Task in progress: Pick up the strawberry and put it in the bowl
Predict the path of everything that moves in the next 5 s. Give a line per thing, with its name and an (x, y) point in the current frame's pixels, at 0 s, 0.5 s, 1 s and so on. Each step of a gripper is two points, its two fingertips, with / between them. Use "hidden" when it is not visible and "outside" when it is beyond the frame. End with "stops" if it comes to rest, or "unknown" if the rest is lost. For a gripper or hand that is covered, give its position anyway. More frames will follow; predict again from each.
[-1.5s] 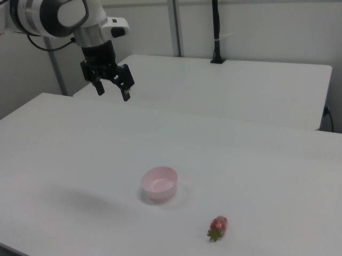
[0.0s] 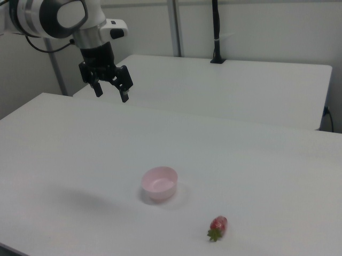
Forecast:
red strawberry: (218, 228) (218, 228) (218, 228) (218, 228) (218, 228) (218, 228) (217, 227) (204, 212) (175, 177) (159, 174) (156, 178)
gripper: (125, 100)/(101, 96) (125, 102)/(101, 98) (167, 119)/(137, 118) (212, 184)/(182, 180) (226, 221)/(198, 213) (228, 226)/(202, 216) (230, 231)/(211, 223) (224, 223)/(213, 219) (189, 181)/(179, 178) (165, 173)/(156, 170) (168, 177)/(153, 171)

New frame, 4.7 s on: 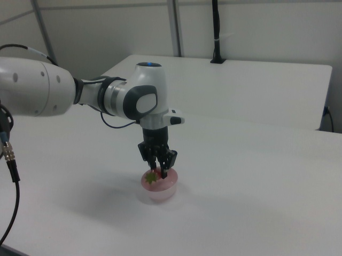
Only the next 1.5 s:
red strawberry: (154, 175) (157, 179) (160, 182) (163, 185)
gripper: (165, 177)/(155, 174) (171, 170)/(151, 163) (147, 130)/(125, 125) (115, 110)/(96, 105)

